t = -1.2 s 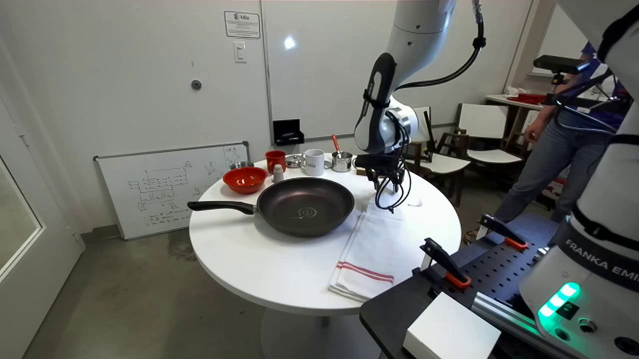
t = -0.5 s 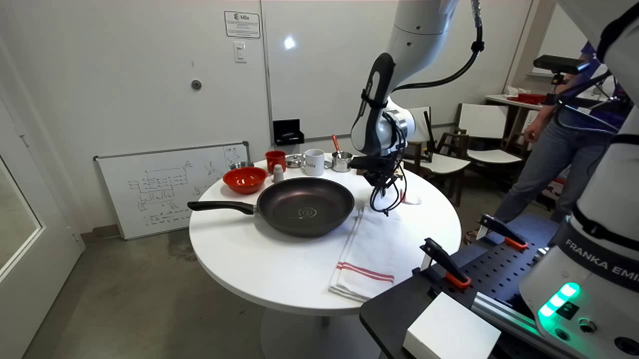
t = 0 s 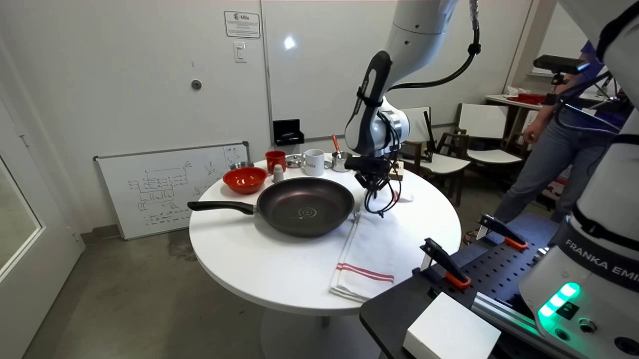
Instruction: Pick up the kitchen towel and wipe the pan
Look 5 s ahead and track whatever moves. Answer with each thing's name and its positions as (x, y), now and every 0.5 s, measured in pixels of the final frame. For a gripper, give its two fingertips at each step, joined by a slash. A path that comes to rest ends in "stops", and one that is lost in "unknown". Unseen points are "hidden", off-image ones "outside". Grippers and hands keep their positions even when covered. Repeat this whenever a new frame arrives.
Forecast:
gripper: (373, 198)/(372, 198) (369, 203)/(368, 202) (377, 204)/(376, 204) (384, 204)/(383, 204) (396, 209)/(395, 209) (407, 212)/(399, 211) (396, 197)/(374, 197) (391, 182)/(366, 186) (358, 175)/(335, 180) (341, 164)/(322, 167) (342, 166)/(326, 164)

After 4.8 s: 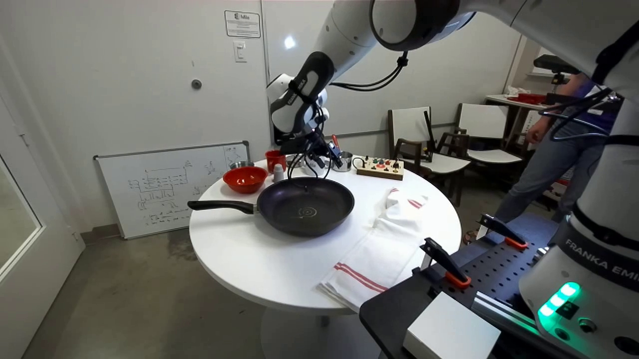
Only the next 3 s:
gripper: (341, 167)/(325, 166) (350, 167)/(335, 162) (380, 167)/(364, 160) (400, 171)/(386, 162) (395, 173)/(382, 164) (386, 173)/(379, 163) (391, 174)/(393, 164)

